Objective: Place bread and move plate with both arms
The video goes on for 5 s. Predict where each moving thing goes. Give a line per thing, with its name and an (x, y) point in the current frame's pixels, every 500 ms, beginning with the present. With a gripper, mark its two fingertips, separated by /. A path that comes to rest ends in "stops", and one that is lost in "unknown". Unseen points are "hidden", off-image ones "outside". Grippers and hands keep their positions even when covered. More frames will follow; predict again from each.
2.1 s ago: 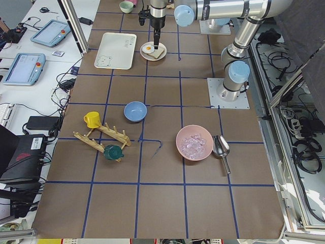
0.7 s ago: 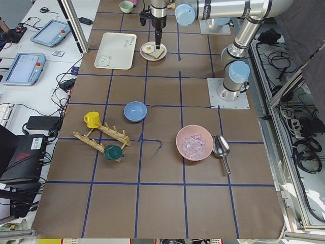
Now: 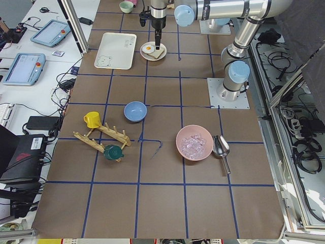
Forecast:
robot's right gripper: outside outside outside outside outside (161, 2)/outside (164, 4)/outside (164, 5)/outside (164, 4)/(164, 1) (164, 2)/(164, 1) outside

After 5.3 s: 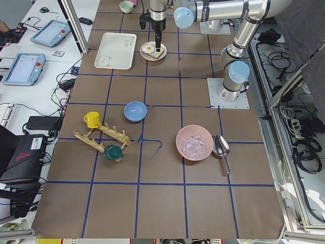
bread slice: hidden hidden hidden (147, 38) (149, 42) (151, 45) (152, 48) stops
robot's left gripper: (159, 52)/(159, 42) (159, 52)/(159, 42) (159, 52)/(159, 42) (158, 52)/(159, 42) (158, 52)/(158, 41) (158, 52)/(159, 42) (158, 52)/(158, 42) (158, 52)/(158, 42) (156, 52)/(157, 41) (153, 56)/(152, 46) (147, 59)/(146, 48)
robot's right gripper: outside outside (152, 24)/(152, 23) (148, 42)/(149, 41) (151, 46)/(152, 46) (152, 47)/(153, 47) (151, 48)/(152, 47) (146, 47)/(151, 42) (140, 23)/(144, 17) outside outside

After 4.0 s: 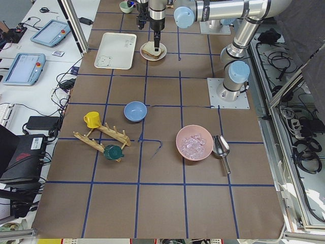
bread slice: (153, 49) (153, 49) (153, 49) (153, 49) (153, 49) (153, 49) (153, 49) (147, 47) (141, 45) (135, 44) (127, 45)
white round plate: (153, 51) (153, 51) (153, 51) (153, 51) (153, 51) (153, 51) (153, 51) (148, 49) (142, 47) (136, 45) (128, 46)
robot's left gripper: (156, 52)/(157, 41) (153, 56)/(152, 46) (147, 59)/(146, 48) (146, 63)/(147, 53) (149, 65)/(150, 55) (152, 65)/(152, 58) (151, 62)/(151, 60) (150, 60)/(150, 60) (146, 55)/(145, 54) (138, 53)/(138, 52) (127, 54)/(127, 54)
robot's right gripper: (140, 23)/(144, 17) outside outside outside stops

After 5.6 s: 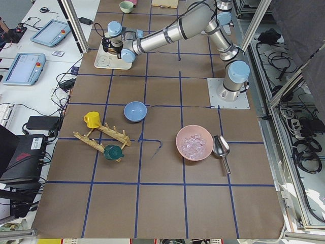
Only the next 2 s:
robot's left gripper: (120, 57)/(120, 56) (120, 55)/(120, 50) (122, 55)/(121, 44) (132, 53)/(131, 42) (147, 49)/(146, 39)

